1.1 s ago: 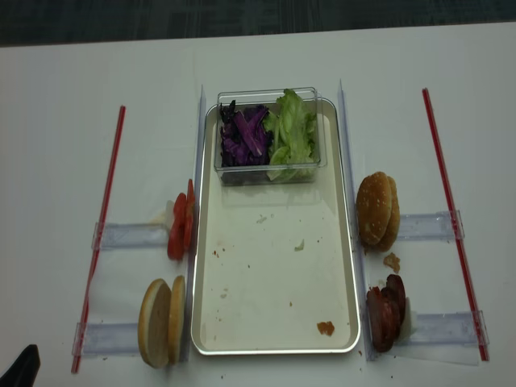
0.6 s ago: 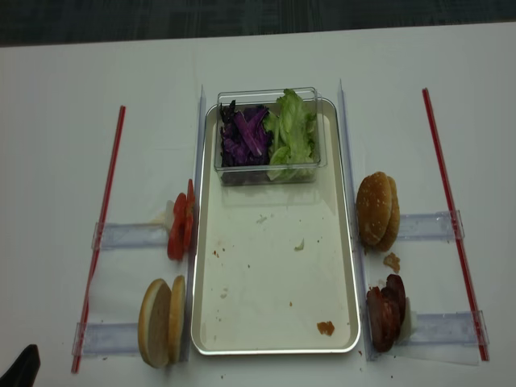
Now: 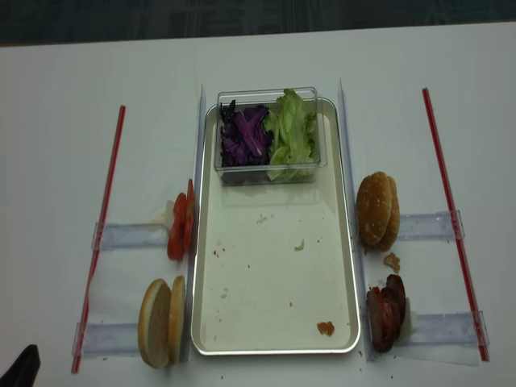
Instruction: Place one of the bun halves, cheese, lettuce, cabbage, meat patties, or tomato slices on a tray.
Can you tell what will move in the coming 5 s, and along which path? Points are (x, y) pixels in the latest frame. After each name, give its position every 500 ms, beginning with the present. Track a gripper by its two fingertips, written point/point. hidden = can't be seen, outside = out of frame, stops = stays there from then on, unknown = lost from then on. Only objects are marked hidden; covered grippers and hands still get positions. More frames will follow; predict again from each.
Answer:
robot's left gripper: outside outside outside outside outside outside/(3, 280) outside/(25, 277) outside/(44, 273) (18, 271)/(62, 273) (62, 285)/(103, 290) (94, 304)/(134, 311)

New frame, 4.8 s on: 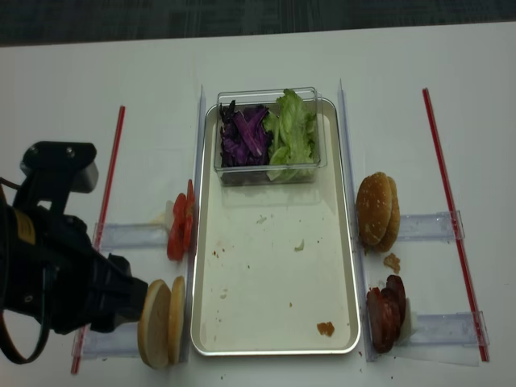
plain bun half: (176, 319) (176, 319) (176, 319) (176, 319) (176, 319) (175, 320) (175, 322) (174, 323) (176, 314) (180, 292) (184, 269)
robot's left gripper: (84, 300)/(124, 306) (123, 321)/(162, 329) (153, 312)/(191, 318) (151, 295)/(188, 299) (157, 300)/(192, 304) (165, 301)/(185, 304) (169, 302)/(180, 303) (165, 306)/(175, 308) (166, 298)/(175, 299) (176, 266)/(186, 267) (177, 251)/(186, 252)

